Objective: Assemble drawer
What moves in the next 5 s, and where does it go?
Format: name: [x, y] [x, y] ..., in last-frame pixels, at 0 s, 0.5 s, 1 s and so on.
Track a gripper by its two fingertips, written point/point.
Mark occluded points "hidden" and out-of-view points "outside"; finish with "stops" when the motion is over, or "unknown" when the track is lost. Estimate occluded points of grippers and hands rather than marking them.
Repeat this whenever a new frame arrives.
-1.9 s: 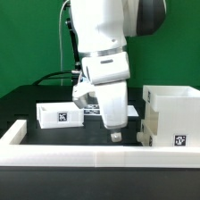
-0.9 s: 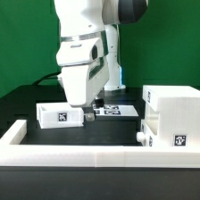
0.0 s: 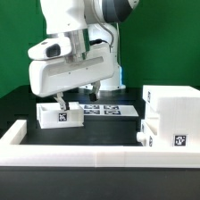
small white drawer with knob: [60, 115] [60, 115] [60, 115] [60, 115] [60, 115] [60, 115] [60, 115] [64, 115] [77, 116] [86, 114] [89, 115]
gripper: [68, 111]/[91, 103] [65, 108]/[91, 102] [64, 104]/[91, 100] [66, 106]/[91, 103] [65, 111]/[90, 108] [63, 118]/[88, 115] [68, 117]/[83, 116] [77, 117]/[79, 116] [98, 115]/[99, 115] [106, 113]/[107, 113] [101, 114]/[102, 113]

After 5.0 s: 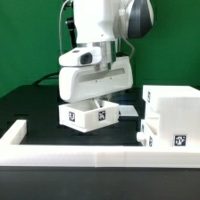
small white drawer with knob: [89, 115] [96, 114] [102, 114] [106, 113] [110, 113] [113, 116] [121, 116] [127, 116] [130, 118] [133, 118] [139, 119]
gripper: [101, 114]/[102, 113] [99, 113]/[100, 112] [100, 111]/[100, 110] [100, 110]/[100, 110] [104, 111]/[104, 110] [107, 113]/[107, 113] [109, 114]/[109, 114] [117, 114]/[117, 114] [119, 115]/[119, 115] [120, 115]/[119, 115] [125, 115]/[125, 115]

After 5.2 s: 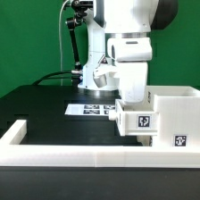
small white drawer with knob: [142, 119] [143, 119] [143, 119] [143, 119] [143, 119] [143, 119] [143, 119] [150, 119] [157, 119] [161, 119] [165, 118]
gripper: [128, 115]/[128, 115] [128, 116]/[128, 115] [132, 117]/[130, 110] [128, 99]/[125, 91] [109, 98]/[107, 90] [102, 120]/[101, 110] [112, 129]/[110, 117] [119, 129]/[115, 118] [132, 129]/[126, 118] [133, 130]/[128, 119] [137, 127]/[130, 117]

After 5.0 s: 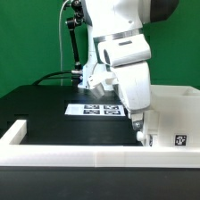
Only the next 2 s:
gripper: [137, 127]/[130, 117] [137, 127]/[130, 117] [130, 126]/[122, 117] [136, 128]/[129, 117] [146, 128]/[139, 119]

